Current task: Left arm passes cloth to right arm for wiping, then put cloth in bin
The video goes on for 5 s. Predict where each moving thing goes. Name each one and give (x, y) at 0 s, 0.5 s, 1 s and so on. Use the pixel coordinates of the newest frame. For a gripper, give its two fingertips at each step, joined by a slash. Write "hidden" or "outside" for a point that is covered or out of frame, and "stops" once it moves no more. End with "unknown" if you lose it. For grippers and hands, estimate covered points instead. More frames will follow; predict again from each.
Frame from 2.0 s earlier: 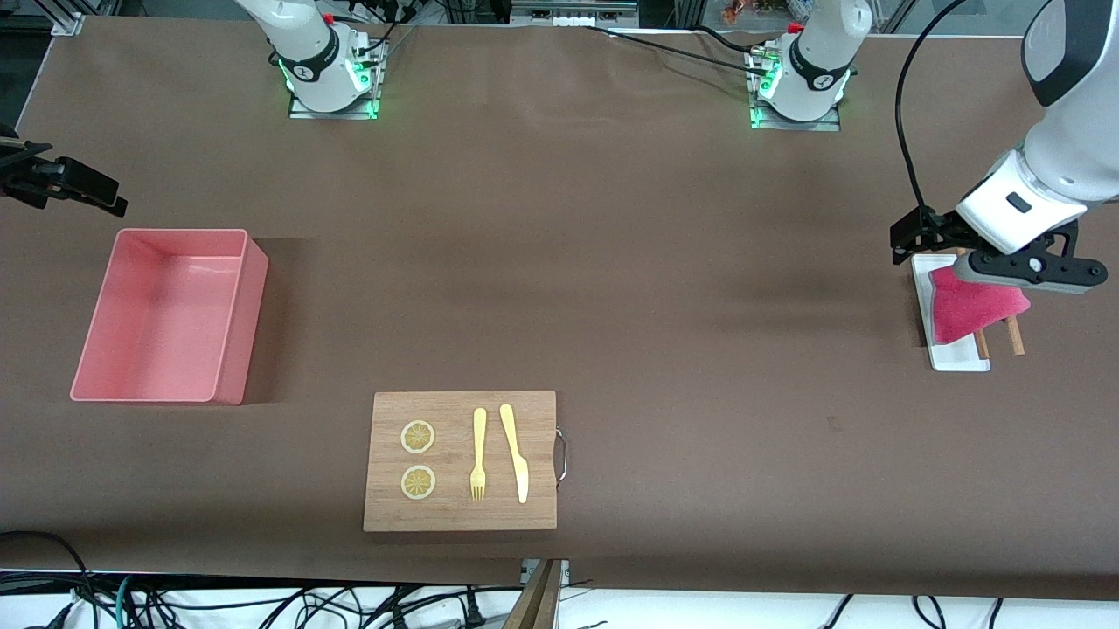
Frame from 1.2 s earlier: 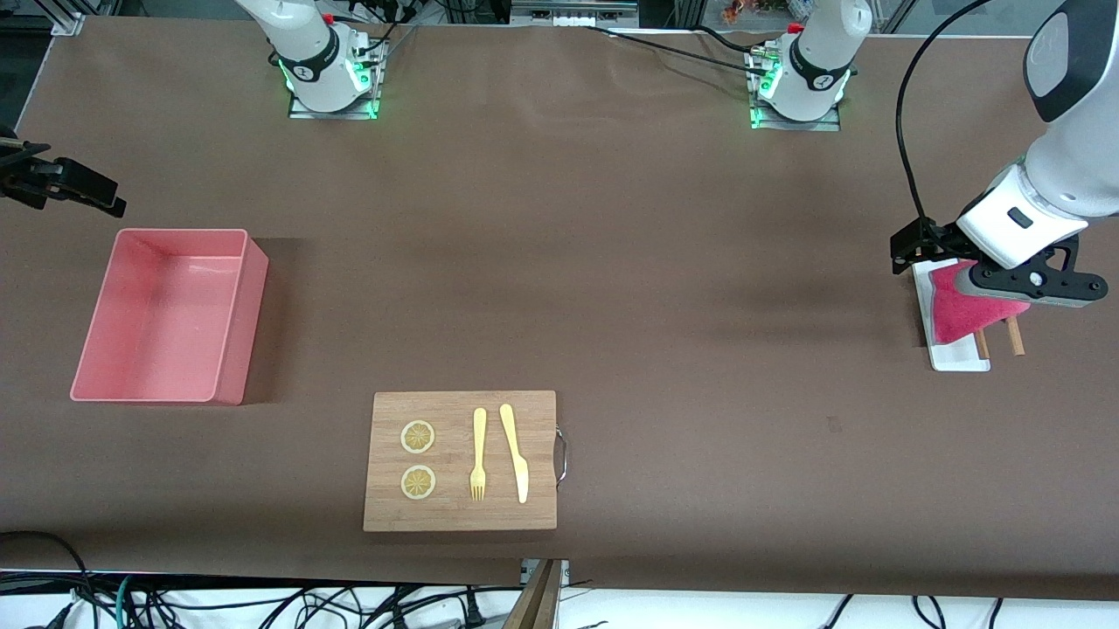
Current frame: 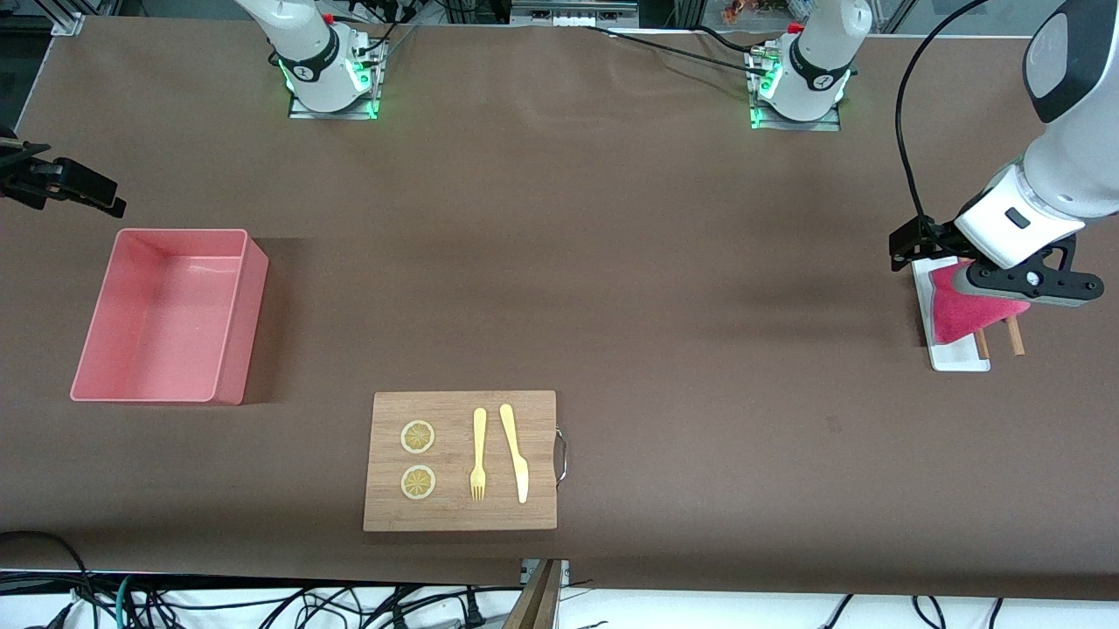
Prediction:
pink and grey cloth: (970, 304) (970, 304) hidden (970, 304) (970, 304) (970, 304) (970, 304) (970, 304) (970, 304) (885, 308) (783, 314)
robot's left gripper: (895, 264)/(964, 272) (882, 249)/(945, 265) (883, 288)/(936, 316) (907, 329)/(945, 367) (909, 322)/(936, 363) (920, 317)/(946, 358) (923, 317)/(943, 351) (931, 327)/(933, 331) (942, 333)/(943, 334) (908, 313)/(909, 314) (817, 297)/(817, 298)
robot's right gripper: (47, 203)/(119, 211) (47, 204)/(119, 212) (50, 211)/(121, 218) (62, 226)/(131, 232) (78, 246)/(145, 253) (105, 262)/(170, 266) (148, 278)/(207, 284) (192, 285)/(244, 300) (244, 292)/(291, 315) (290, 305)/(327, 338) (363, 318)/(390, 359)

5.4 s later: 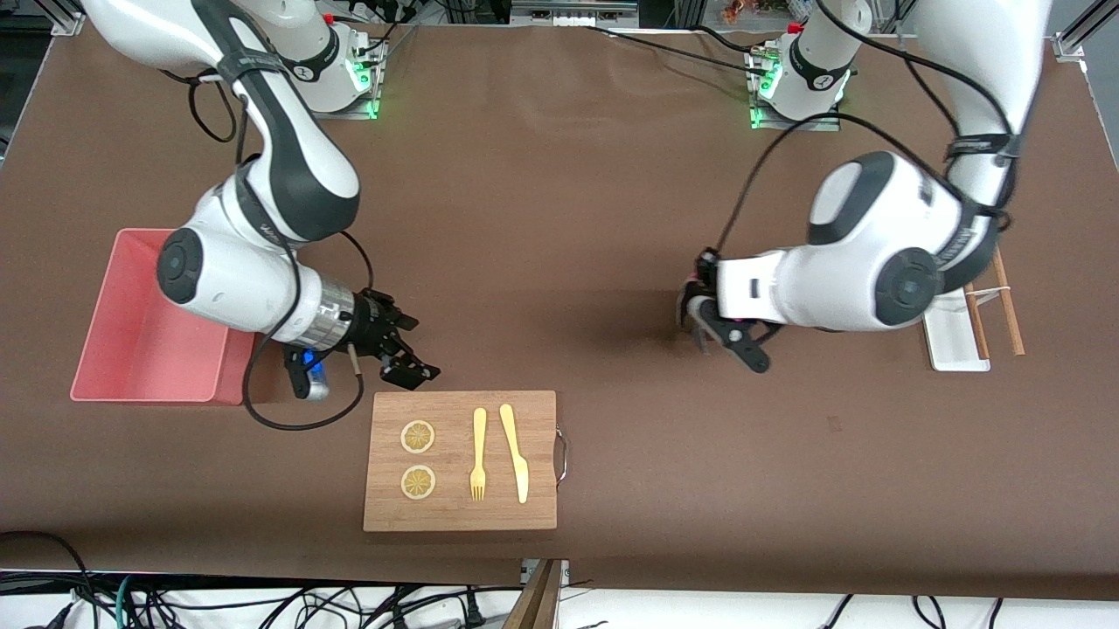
pink and grey cloth: (703, 318) (630, 322) (557, 327) (544, 327) (534, 328) (527, 331) (500, 300) (496, 285) (472, 300) (425, 313) (379, 319)
robot's left gripper: (696, 284)/(697, 285) (582, 292)/(583, 292) (531, 294)/(532, 295) (513, 284)/(514, 284) (511, 284)/(512, 285) (510, 287)/(519, 290) (511, 289)/(555, 307) (616, 291)/(671, 311) (771, 285)/(835, 294) (870, 303)/(939, 302) (898, 249)/(971, 251)
robot's right gripper: (417, 329)/(437, 374) (467, 323)/(484, 370) (495, 321)/(510, 367) (521, 314)/(534, 345) (516, 334)/(520, 344) (510, 340)/(510, 341) (502, 316)/(503, 317) (499, 290)/(500, 292) (478, 281)/(479, 282) (381, 314)/(382, 315) (328, 319)/(329, 320)

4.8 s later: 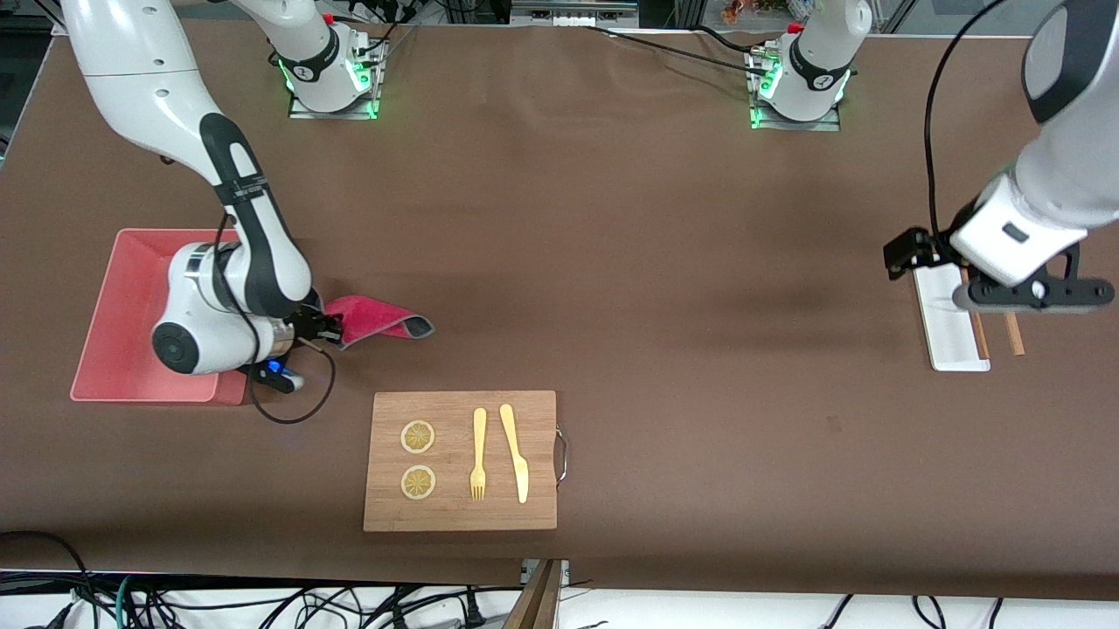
pink and grey cloth: (374, 320) (412, 319) (467, 321) (509, 330) (465, 338) (398, 331) (332, 306) (284, 302) (239, 302) (194, 302) (185, 306)
robot's left gripper: (893, 272)/(965, 272) (910, 238)/(983, 242) (909, 237)/(983, 242) (904, 239)/(977, 244) (904, 240)/(976, 243) (904, 238)/(976, 242) (898, 236)/(968, 240) (897, 242)/(967, 246) (865, 244)/(937, 254) stops
robot's right gripper: (336, 318)/(337, 318) (360, 322)/(361, 323) (456, 328)/(457, 329) (505, 319)/(506, 320) (437, 330)/(438, 330) (362, 330)/(363, 330) (316, 309)/(317, 310) (161, 261)/(162, 261) (121, 261)/(123, 261) (163, 306)/(165, 306) (162, 323)/(187, 325)

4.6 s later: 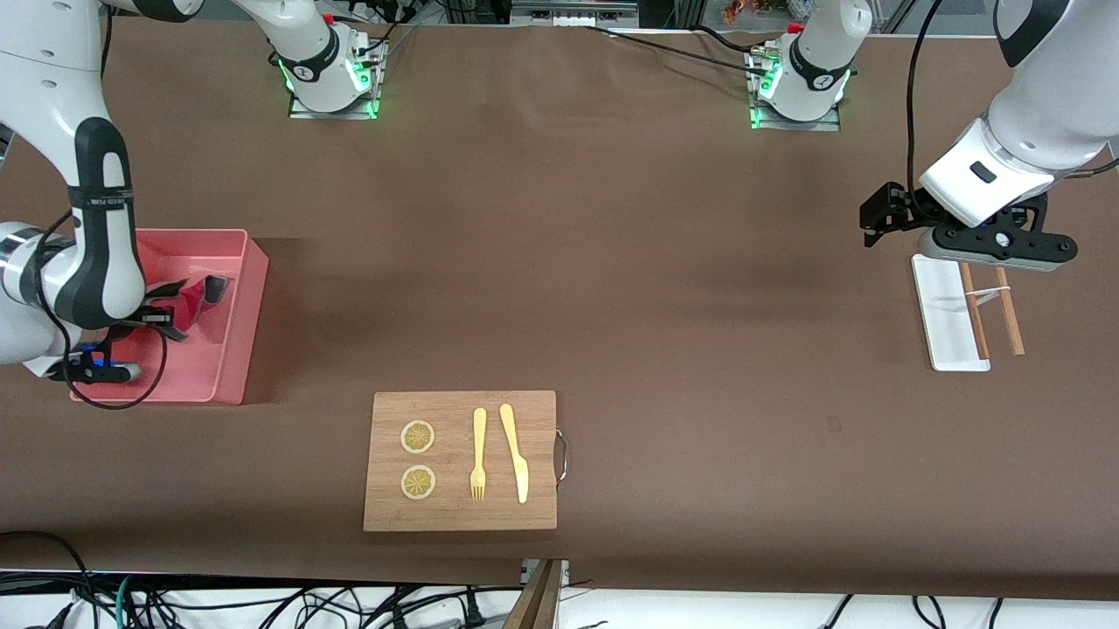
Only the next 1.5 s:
pink and grey cloth: (185, 302) (185, 307) (181, 327) (178, 339)
robot's right gripper: (170, 313)/(172, 313) (153, 320)/(184, 322) (84, 274)/(138, 276) (63, 244)/(132, 241)

